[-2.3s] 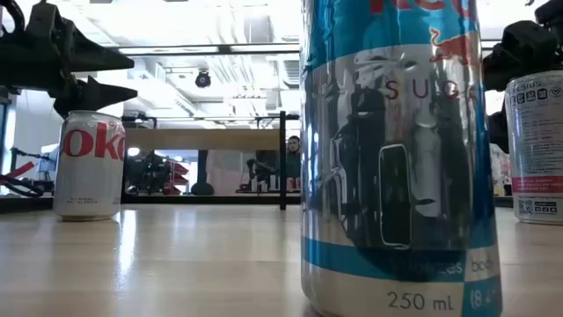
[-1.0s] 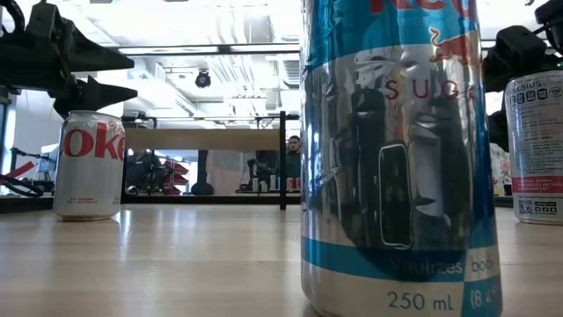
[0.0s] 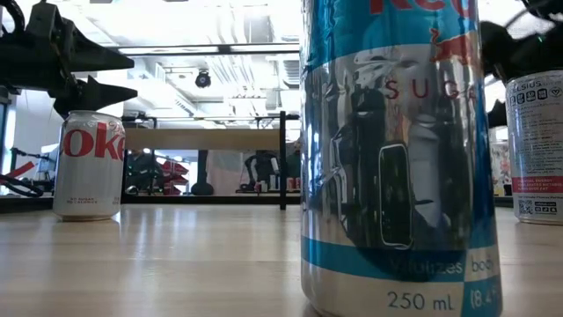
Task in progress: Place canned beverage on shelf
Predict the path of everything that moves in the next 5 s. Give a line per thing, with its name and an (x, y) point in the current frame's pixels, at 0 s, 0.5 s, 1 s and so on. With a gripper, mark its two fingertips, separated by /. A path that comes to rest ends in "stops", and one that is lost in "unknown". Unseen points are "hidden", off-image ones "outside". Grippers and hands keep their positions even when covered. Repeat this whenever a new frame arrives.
robot's right gripper: (438, 99)/(461, 127) (408, 117)/(452, 133) (410, 112)/(457, 121) (407, 125)/(452, 133) (402, 151)/(446, 155) (402, 155)/(444, 159) (395, 159)/(435, 164) (400, 162)/(431, 166) (383, 127)/(414, 131) (346, 115)/(376, 122) (317, 108)/(347, 116)

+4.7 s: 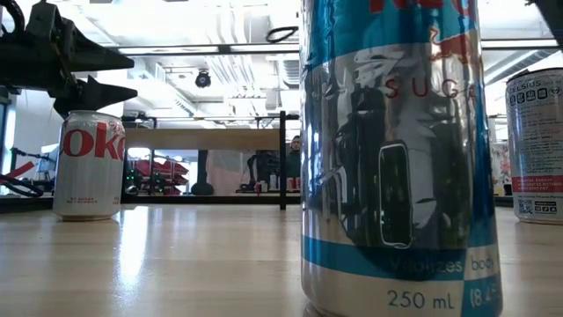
red Fanta can: hidden hidden (293, 142) (276, 157) (271, 165) (268, 171) stops
robot's right gripper: (335, 114)/(366, 121) (309, 105)/(339, 114) (278, 122)/(309, 132) (263, 138)/(293, 148) (259, 137)/(288, 148) (253, 135)/(287, 148) (291, 98)/(324, 112) (325, 121)/(354, 128) (317, 130)/(341, 138) (318, 135)/(329, 140) (312, 138)/(316, 141)

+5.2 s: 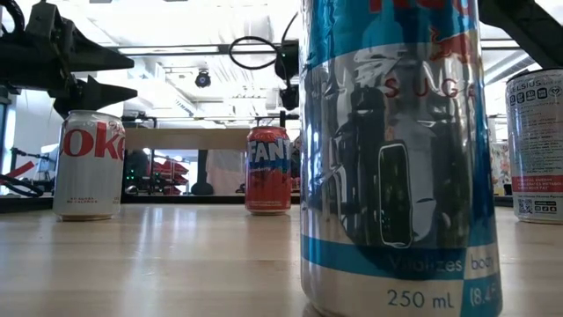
red Fanta can: hidden hidden hidden hidden hidden (287, 130) (282, 138) (275, 148) (268, 158) (264, 161) (259, 164)
robot's right gripper: (313, 144)/(317, 146) (308, 150)/(315, 151) (315, 145)/(323, 148) (318, 121)/(327, 126) (317, 105)/(322, 113) (294, 79)/(292, 92) (271, 86)/(264, 98) (269, 91)/(262, 102) (276, 103)/(269, 117) (260, 102)/(260, 117) (260, 111)/(263, 127)

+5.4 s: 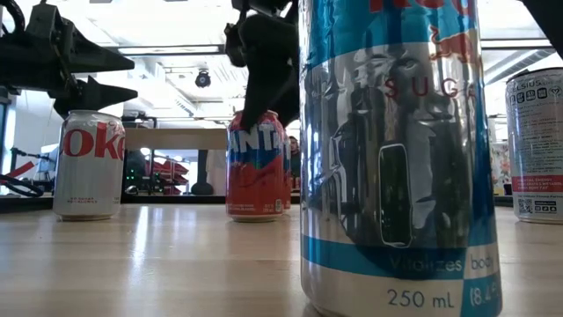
white Celsius can: (545, 147) (545, 147) (545, 147) (545, 147) (545, 147) (547, 146) (548, 146) (542, 145) (479, 145) hidden hidden
robot's right gripper: (254, 101)/(266, 123) (316, 86)/(332, 109) (361, 77)/(372, 94) (406, 79)/(422, 95) (469, 91)/(496, 102) (511, 89)/(540, 100) (518, 88)/(547, 99) (511, 89)/(540, 100) (452, 91)/(475, 102) (382, 99)/(407, 109) (347, 108)/(372, 116)

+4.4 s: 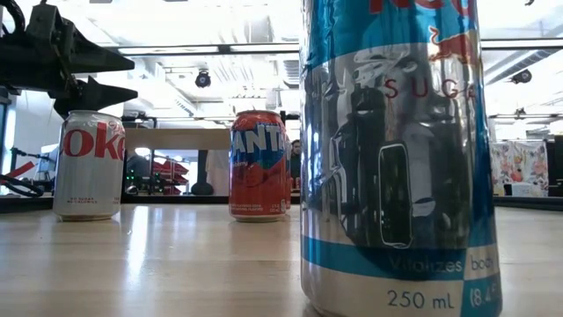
robot's right gripper: (395, 97)/(419, 108) (355, 107)/(380, 116) (324, 110)/(349, 119) (316, 106)/(342, 116) (313, 106)/(345, 117) (319, 72)/(354, 91) (365, 54)/(400, 78) (395, 64)/(418, 92) (415, 57)/(420, 82) (420, 74)/(417, 102) (431, 79)/(423, 108)

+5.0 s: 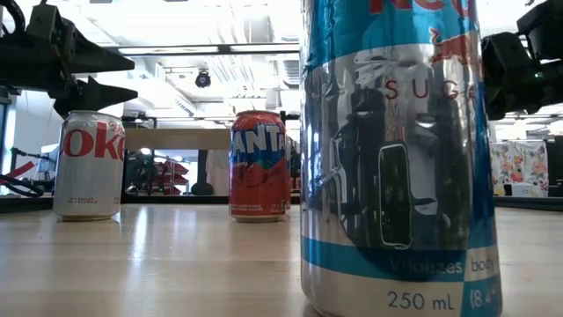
robot's left gripper: (135, 92)/(133, 66) (135, 93)/(133, 66) (135, 93)/(133, 66) (135, 93)/(133, 66) (135, 91)/(133, 64) (135, 84)/(134, 50) (131, 74)/(144, 41) (99, 75)/(131, 55) (82, 93)/(131, 78) (61, 97)/(125, 96) (58, 109)/(124, 118)

